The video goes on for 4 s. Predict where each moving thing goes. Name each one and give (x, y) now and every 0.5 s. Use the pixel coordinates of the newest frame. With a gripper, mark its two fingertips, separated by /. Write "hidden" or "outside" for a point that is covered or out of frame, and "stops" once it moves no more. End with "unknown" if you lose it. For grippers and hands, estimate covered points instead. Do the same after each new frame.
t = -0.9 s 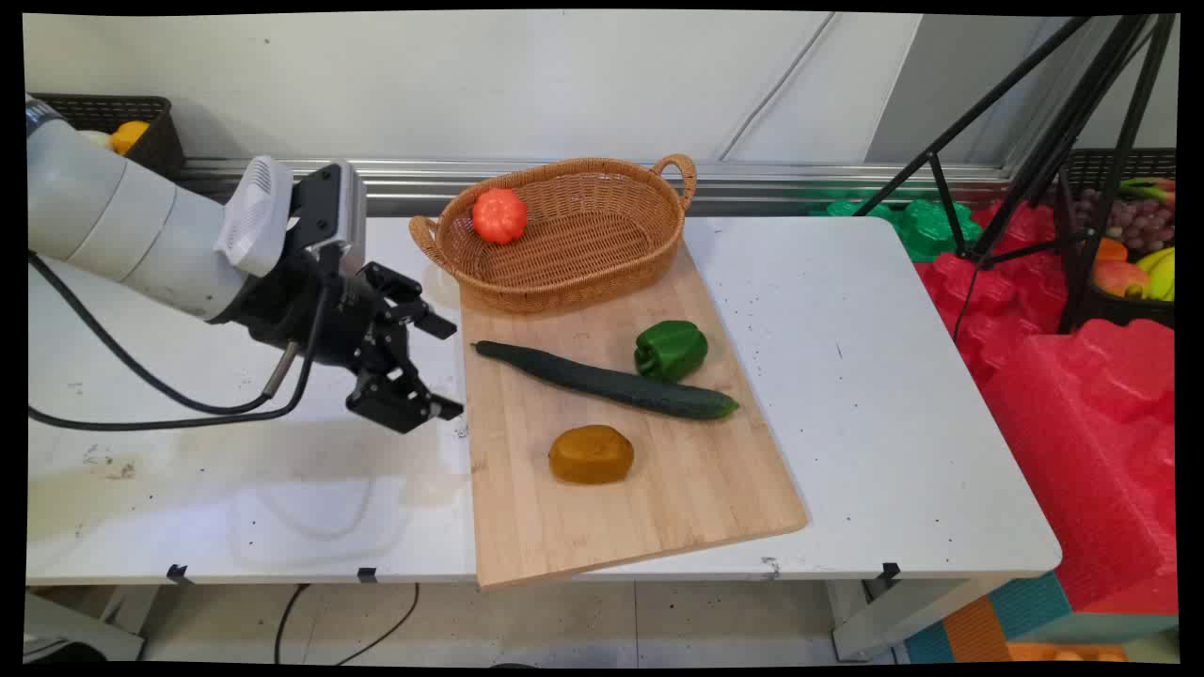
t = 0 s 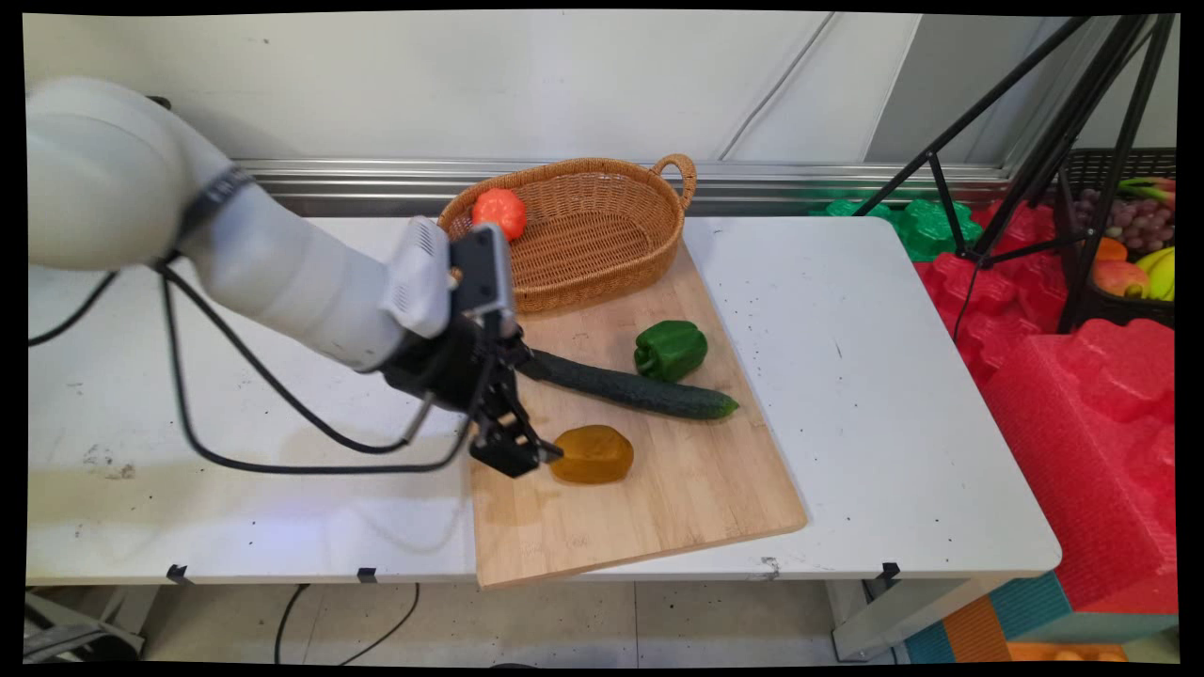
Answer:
brown kiwi fruit: (591, 453) (591, 453) (591, 453) (599, 417) (617, 329) (612, 210) (595, 165) (595, 179) (606, 211)
black robot gripper: (549, 370)/(561, 453) (578, 402)/(591, 476) (589, 421)/(598, 478) (594, 390)/(605, 440) (610, 307)/(621, 350) (608, 196)/(618, 230) (594, 153)/(604, 182) (597, 167)/(606, 193) (610, 198)/(620, 220)

